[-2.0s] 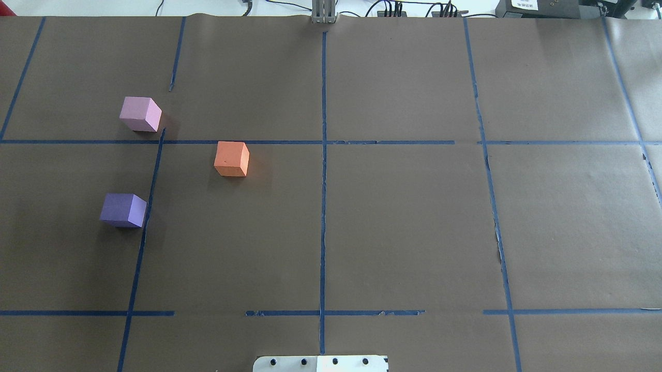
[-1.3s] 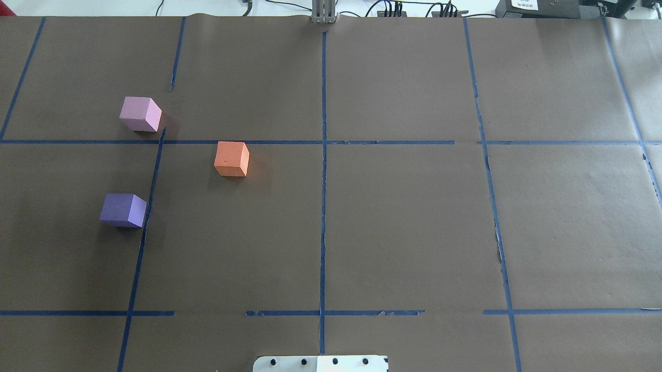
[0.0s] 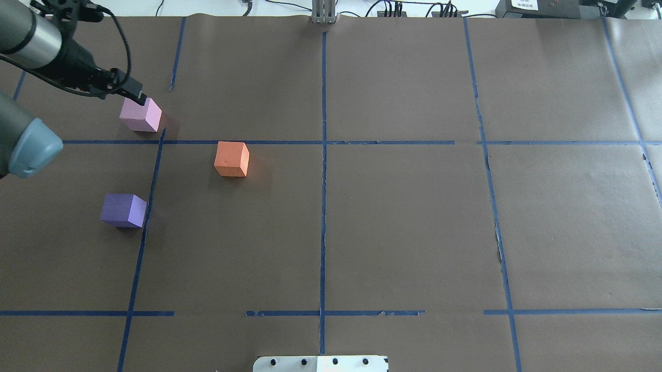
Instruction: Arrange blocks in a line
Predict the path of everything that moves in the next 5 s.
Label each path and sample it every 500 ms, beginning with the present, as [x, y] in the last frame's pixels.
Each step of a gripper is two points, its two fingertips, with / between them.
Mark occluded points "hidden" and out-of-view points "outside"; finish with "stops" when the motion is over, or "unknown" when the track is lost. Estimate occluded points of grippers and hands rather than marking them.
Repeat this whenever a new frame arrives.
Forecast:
orange block: [232, 159] [232, 159] [232, 159] [232, 159] [232, 159] [232, 159] [232, 159] [232, 154] [189, 126] [114, 108] [55, 107]
robot's left gripper: [107, 96]/[143, 102] [195, 126]/[234, 130] [201, 142]/[240, 146] [204, 143]/[241, 147] [208, 147]/[245, 151] [212, 153]/[248, 158] [217, 158]/[250, 162] [224, 157]/[247, 160] [188, 125]/[210, 127] [105, 107]/[128, 108] [43, 107]/[67, 109]

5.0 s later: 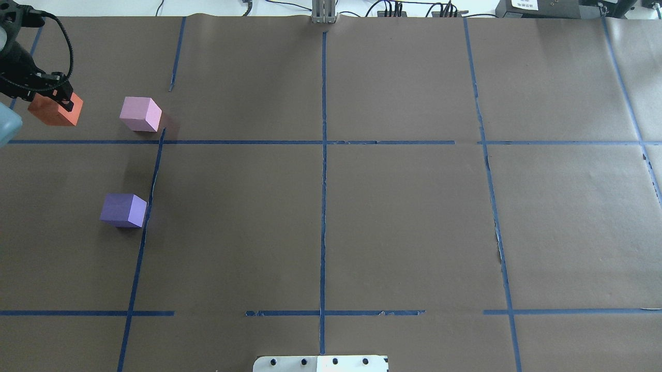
orange block: [56, 106] [50, 109] [90, 132] [125, 153] [131, 158] stops
robot's left gripper: [47, 107]/[70, 109] [40, 111]/[62, 112] [87, 133]/[109, 134] [117, 154]/[137, 154] [127, 161]/[147, 161] [123, 160]/[144, 160] [122, 161]/[143, 161] [121, 162]/[143, 161] [110, 157]/[147, 157] [90, 121]/[128, 120] [56, 98]/[96, 100]

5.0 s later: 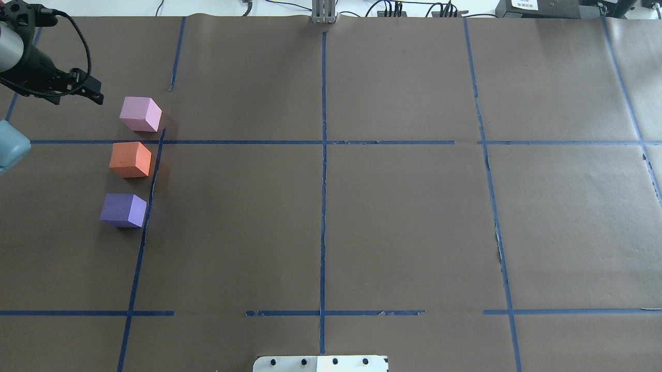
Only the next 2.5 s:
robot's left gripper: [61, 101]/[101, 102] outside/[19, 81] outside outside outside outside

